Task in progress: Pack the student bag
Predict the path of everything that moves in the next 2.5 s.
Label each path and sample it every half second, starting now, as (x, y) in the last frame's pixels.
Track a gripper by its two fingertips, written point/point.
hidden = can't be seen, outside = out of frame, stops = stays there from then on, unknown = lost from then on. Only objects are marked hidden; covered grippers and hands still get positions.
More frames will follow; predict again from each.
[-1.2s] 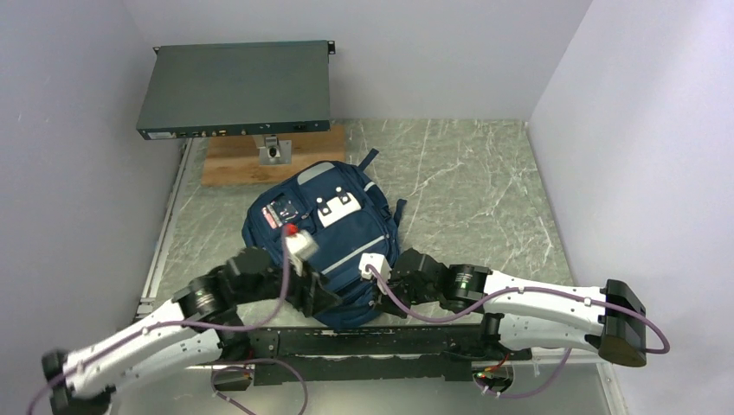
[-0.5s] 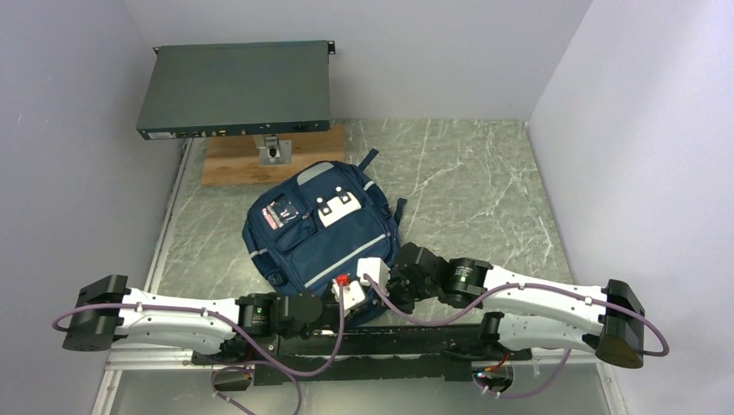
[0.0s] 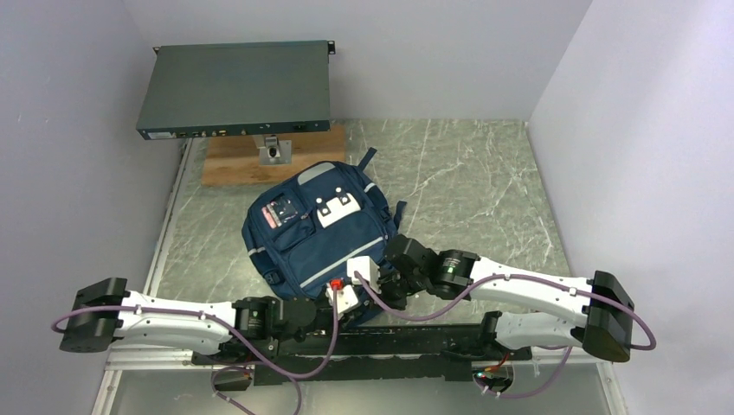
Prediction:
left gripper: (370, 306)/(368, 312) (336, 298)/(333, 304) (301, 289)/(299, 296) (321, 294)/(317, 301) (359, 287)/(349, 309) (272, 196)/(300, 226)
right gripper: (369, 290)/(372, 297) (378, 264)/(381, 270) (387, 238)/(390, 244) (388, 225)/(398, 246) (433, 211)/(436, 229) (525, 196)/(493, 205)

